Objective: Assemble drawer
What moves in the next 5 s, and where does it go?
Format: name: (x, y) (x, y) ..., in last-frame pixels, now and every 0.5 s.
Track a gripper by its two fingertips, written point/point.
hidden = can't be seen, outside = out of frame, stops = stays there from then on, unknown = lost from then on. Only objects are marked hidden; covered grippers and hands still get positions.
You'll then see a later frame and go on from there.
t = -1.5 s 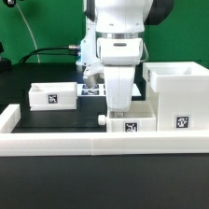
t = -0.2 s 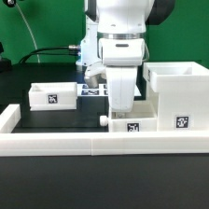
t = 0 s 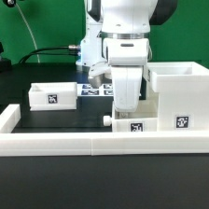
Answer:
white drawer with knob: (135, 119) (135, 119) (136, 119) (136, 119) (136, 119) (136, 119) (138, 119) (139, 119) stops
gripper: (123, 117)/(123, 117) (123, 117)/(123, 116) (127, 113)/(126, 105) (102, 100)/(102, 90) (85, 107)/(86, 96) (80, 120)/(83, 106) (101, 123)/(107, 109) (102, 123)/(110, 109) (101, 124)/(104, 108) (101, 124)/(103, 108) (110, 122)/(112, 105)

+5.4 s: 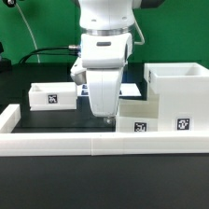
white drawer with knob: (139, 118) (139, 118) (144, 119) (148, 119) (148, 119) (145, 119) (142, 118) (143, 118) (148, 118) (166, 119) (169, 119)
white drawer cabinet: (178, 100) (178, 100) (178, 100) (178, 100) (177, 100) (176, 100) (174, 100) (173, 100) (174, 100) (176, 100) (177, 100)
gripper: (109, 122)/(112, 105) (109, 122)/(112, 105) (107, 123)/(107, 106) (114, 127)/(113, 109) (116, 126)/(116, 108) (112, 124)/(112, 106) (93, 131)/(91, 113) (97, 122)/(95, 105) (110, 122)/(109, 105) (131, 122)/(130, 104) (118, 120)/(117, 103)

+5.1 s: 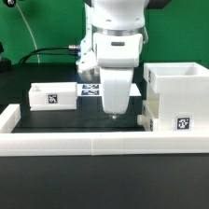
gripper: (112, 117)/(113, 101) (93, 102)/(95, 87) (89, 101)/(95, 86) (80, 90)/(101, 82) (84, 93)/(110, 86) (74, 81)/(103, 79) (71, 82)/(99, 80) (60, 87)/(87, 85) (59, 96)/(86, 94) (60, 98)/(85, 96) (70, 97)/(75, 97)

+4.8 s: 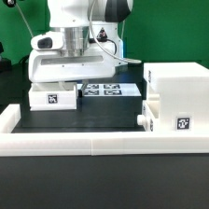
white drawer with knob: (53, 96) (54, 97) (59, 95) (64, 92) (70, 89) (77, 87) (86, 85) (94, 86) (109, 90) (116, 93) (118, 94)
gripper: (67, 98)/(78, 97) (72, 97)/(73, 97) (78, 92)/(79, 92) (80, 86)/(82, 86) (79, 86)/(80, 85) (78, 84)/(78, 84) (75, 82)/(75, 81) (74, 83)/(73, 82) (97, 86)/(96, 85) (102, 89)/(101, 89) (104, 91)/(104, 90)

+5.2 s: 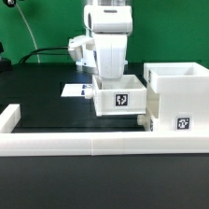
white drawer with knob: (119, 95) (124, 96) (126, 97) (127, 99) (130, 99) (130, 99) (133, 99) (133, 99) (135, 99) (138, 99) (138, 99)
gripper: (104, 92)/(104, 91) (112, 93)/(111, 92) (112, 94)/(112, 93) (113, 96)/(113, 95) (117, 96)/(117, 95) (117, 96)/(116, 95) (120, 95)/(120, 94) (121, 96)/(121, 95) (124, 96)/(124, 95) (124, 96)/(124, 94) (124, 86)/(121, 77)

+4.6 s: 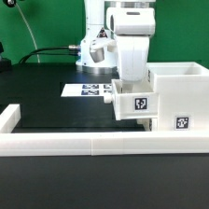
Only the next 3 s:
white drawer with knob: (138, 99) (138, 99) (138, 99) (142, 99) (151, 98) (166, 97) (169, 97)
gripper: (126, 96)/(124, 91) (122, 83)/(119, 74) (91, 77)/(88, 68) (79, 97)/(78, 85) (103, 103)/(103, 88) (126, 103)/(125, 88) (123, 104)/(123, 89)

